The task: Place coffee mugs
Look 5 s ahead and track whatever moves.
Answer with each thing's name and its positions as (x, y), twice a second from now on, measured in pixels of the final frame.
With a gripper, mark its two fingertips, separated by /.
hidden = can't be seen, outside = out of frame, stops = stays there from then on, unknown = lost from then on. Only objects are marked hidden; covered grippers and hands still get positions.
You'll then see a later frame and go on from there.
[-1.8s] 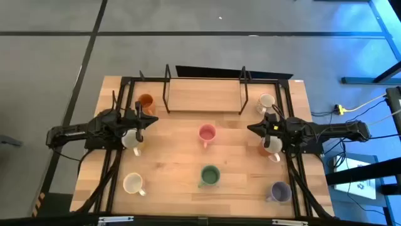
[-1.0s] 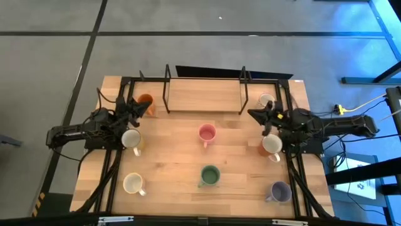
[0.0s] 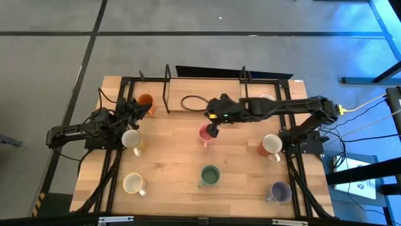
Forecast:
pink mug: (207, 135) (207, 135) (207, 135) (207, 135) (208, 131) (215, 111) (226, 81) (230, 82) stops
robot's right gripper: (204, 116)/(204, 116) (209, 130)/(212, 127) (208, 129)/(216, 122) (210, 129)/(214, 126) (212, 127)/(212, 127) (217, 96)/(217, 96) (230, 74)/(230, 74) (234, 76)/(234, 76) (234, 77)/(234, 77) (235, 75)/(237, 72) (231, 71)/(234, 66)

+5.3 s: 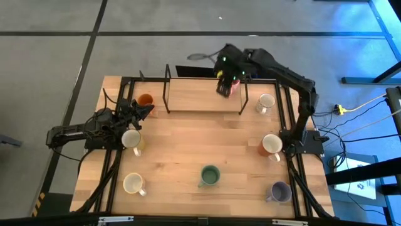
red and white mug: (270, 147) (270, 147) (270, 147) (270, 147) (270, 147) (270, 147) (270, 148) (266, 149) (248, 139) (226, 116) (216, 93)
robot's right gripper: (218, 87)/(220, 81) (210, 118)/(211, 111) (226, 122)/(228, 116) (259, 136)/(262, 130) (269, 141)/(271, 135) (267, 137)/(268, 131) (268, 142)/(269, 135) (268, 141)/(268, 141) (251, 128)/(251, 128) (231, 105)/(231, 104) (218, 80)/(218, 80)

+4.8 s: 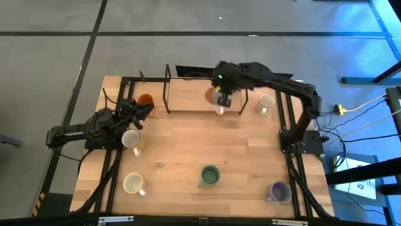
red and white mug: (216, 98) (216, 86) (214, 80) stops
robot's right gripper: (221, 87)/(221, 87) (218, 77)/(218, 77) (219, 72)/(219, 72) (220, 74)/(220, 74) (220, 74)/(220, 74) (220, 76)/(220, 75) (219, 77)/(220, 74) (219, 75)/(220, 72) (219, 69)/(220, 66) (199, 73)/(201, 70) (202, 75)/(203, 72)

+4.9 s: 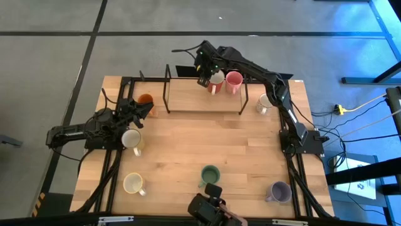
robot's left gripper: (153, 102)/(154, 104) (153, 102)/(154, 104) (153, 102)/(154, 104) (152, 102)/(153, 103) (155, 108)/(155, 112) (161, 112)/(160, 118) (172, 123)/(172, 129) (138, 123)/(140, 129) (127, 124)/(128, 131) (129, 128)/(130, 135) (129, 129)/(130, 133)
robot's right gripper: (201, 75)/(203, 72) (203, 78)/(205, 75) (205, 76)/(206, 73) (191, 95)/(192, 92) (192, 121)/(192, 116) (199, 132)/(200, 128) (221, 139)/(222, 134) (231, 150)/(231, 146) (229, 143)/(230, 139) (229, 140)/(230, 136) (229, 139)/(230, 134)

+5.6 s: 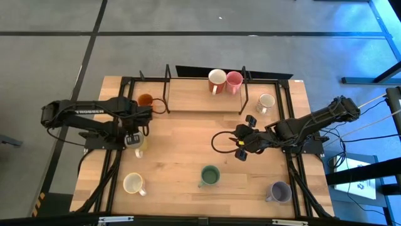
yellow and white mug: (136, 143) (155, 122) (175, 102) (186, 91) (192, 85) (196, 83) stops
robot's left gripper: (135, 132)/(135, 132) (154, 118)/(154, 118) (173, 92)/(173, 92) (184, 72)/(184, 72) (189, 74)/(190, 74) (193, 73)/(193, 74) (194, 75)/(194, 76) (196, 72)/(196, 75) (197, 66)/(198, 69) (205, 93)/(205, 95) (199, 90)/(200, 92)
robot's right gripper: (229, 138)/(231, 134) (232, 138)/(233, 134) (231, 126)/(233, 123) (232, 114)/(235, 110) stops

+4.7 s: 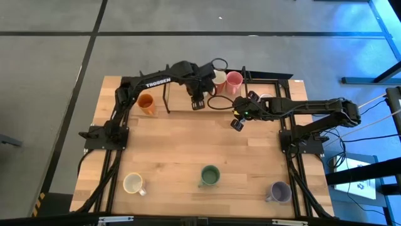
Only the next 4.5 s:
robot's left gripper: (199, 97)/(200, 100) (198, 88)/(199, 91) (195, 84)/(196, 87) (193, 84)/(194, 87) (218, 86)/(219, 89) (220, 86)/(220, 89) (219, 87)/(219, 89) (219, 85)/(219, 86) (221, 83)/(221, 85) (210, 83)/(211, 85)

